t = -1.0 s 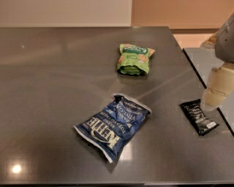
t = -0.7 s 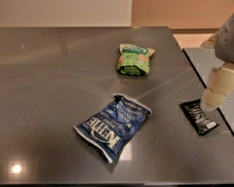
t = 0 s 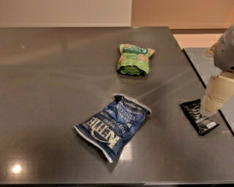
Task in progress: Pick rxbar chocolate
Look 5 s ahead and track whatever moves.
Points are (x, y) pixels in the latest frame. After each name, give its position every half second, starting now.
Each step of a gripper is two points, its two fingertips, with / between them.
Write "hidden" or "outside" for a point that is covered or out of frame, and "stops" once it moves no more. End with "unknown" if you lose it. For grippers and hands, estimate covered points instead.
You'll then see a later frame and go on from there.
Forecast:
black chocolate RXBAR: (199, 117) (199, 117) (199, 117) (199, 117) (199, 117) (200, 119) (201, 120) (202, 121) (203, 122) (200, 116) (196, 111)
robot gripper: (206, 114)/(204, 55) (205, 122)/(205, 65) (202, 131)/(206, 77) (199, 136)/(202, 85) (197, 139)/(201, 88) (195, 134)/(199, 95) (193, 130)/(196, 102) (193, 126)/(195, 107) (193, 124)/(194, 111) (193, 118)/(192, 106) (192, 111)/(189, 102)

